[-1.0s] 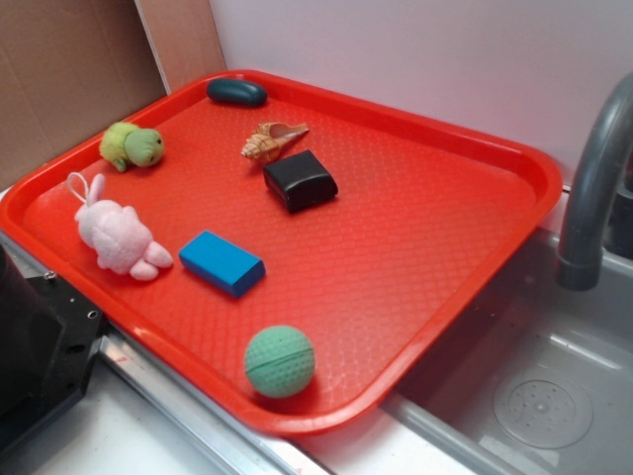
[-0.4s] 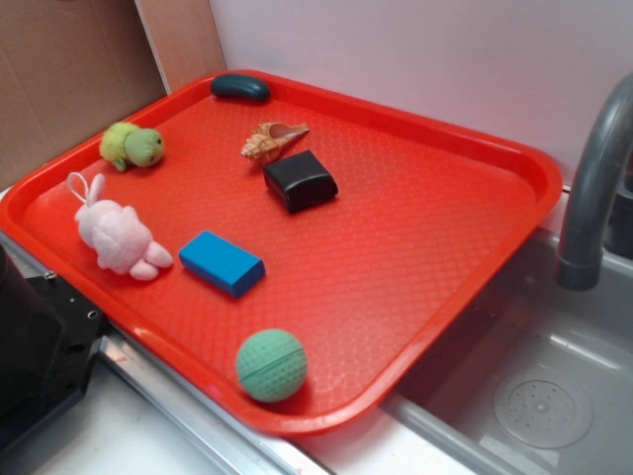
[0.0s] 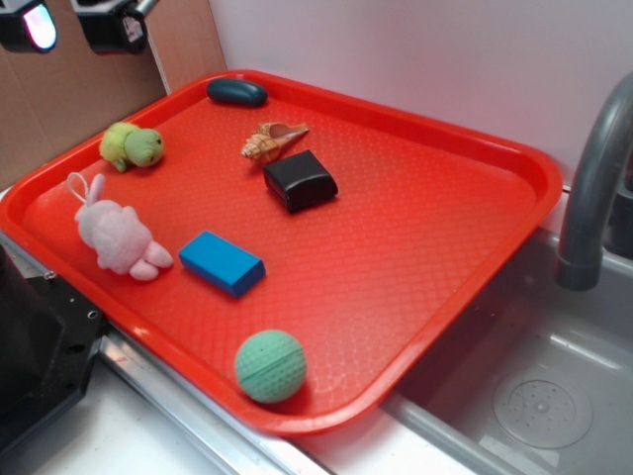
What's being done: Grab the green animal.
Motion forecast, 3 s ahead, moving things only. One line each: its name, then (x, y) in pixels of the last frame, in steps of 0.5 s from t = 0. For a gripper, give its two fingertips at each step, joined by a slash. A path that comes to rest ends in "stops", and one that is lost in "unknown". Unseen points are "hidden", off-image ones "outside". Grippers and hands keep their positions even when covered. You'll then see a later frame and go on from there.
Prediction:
green plush turtle: (132, 146) (132, 146) (132, 146) (133, 142) (139, 135) (159, 90) (170, 44)
robot's right gripper: (53, 51)/(126, 52) (51, 52)/(125, 52) (69, 108)/(147, 92) (94, 140)/(160, 121) (119, 158)/(173, 142) (153, 124)/(203, 115) (182, 62)/(232, 63)

